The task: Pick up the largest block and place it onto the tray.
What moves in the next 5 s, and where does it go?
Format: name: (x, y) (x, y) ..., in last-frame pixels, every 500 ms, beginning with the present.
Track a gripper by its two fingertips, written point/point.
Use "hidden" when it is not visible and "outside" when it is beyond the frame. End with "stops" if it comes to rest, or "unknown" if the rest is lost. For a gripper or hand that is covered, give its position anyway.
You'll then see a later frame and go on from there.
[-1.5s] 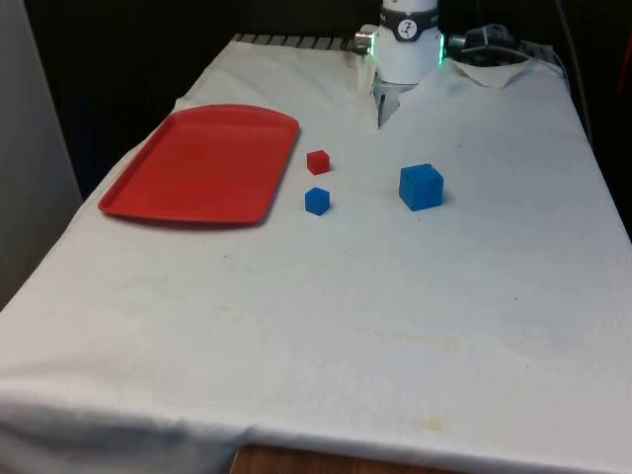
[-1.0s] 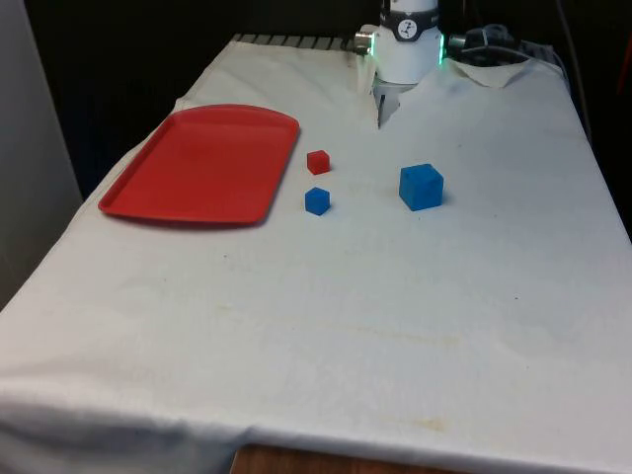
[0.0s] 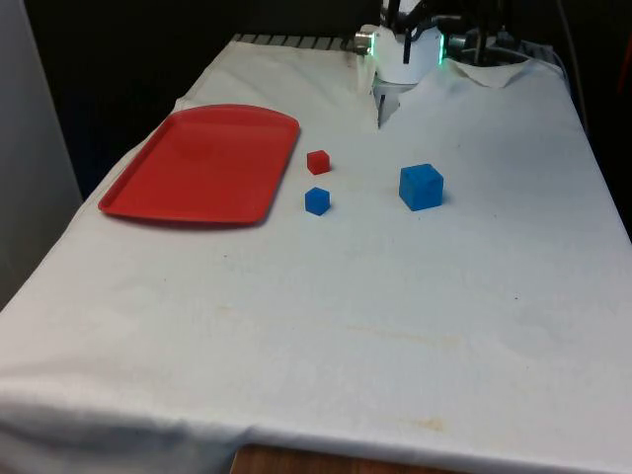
large blue cube: (421, 187) (421, 187) (421, 187) (421, 187) (421, 187) (421, 187) (420, 187) (422, 181) (428, 166) (433, 141) (415, 133)
black two-finger gripper: (406, 62)/(478, 64) (404, 90)/(472, 90) (401, 117)/(467, 117) (398, 142)/(460, 141) (395, 164)/(453, 162) (395, 180)/(446, 178) (399, 188)/(439, 184) (404, 184)/(439, 177) (409, 169)/(445, 162) (413, 145)/(450, 137) (394, 136)/(433, 131)

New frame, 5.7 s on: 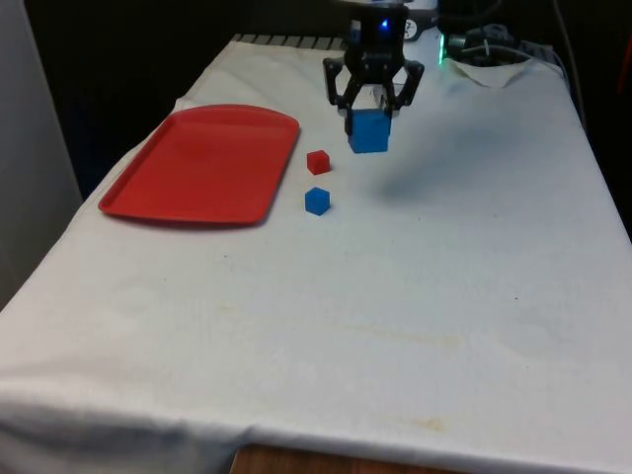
large blue cube: (369, 130) (334, 129) (299, 127) (266, 127) (236, 128) (215, 136) (207, 148) (206, 156) (208, 160) stops
black two-finger gripper: (349, 134)/(388, 129) (314, 132)/(353, 130) (279, 129)/(317, 131) (248, 128)/(285, 132) (217, 128)/(254, 134) (197, 135)/(232, 142) (189, 147)/(225, 154) (185, 155)/(226, 160) (180, 156)/(232, 159) (175, 148)/(234, 150) (171, 134)/(231, 136)

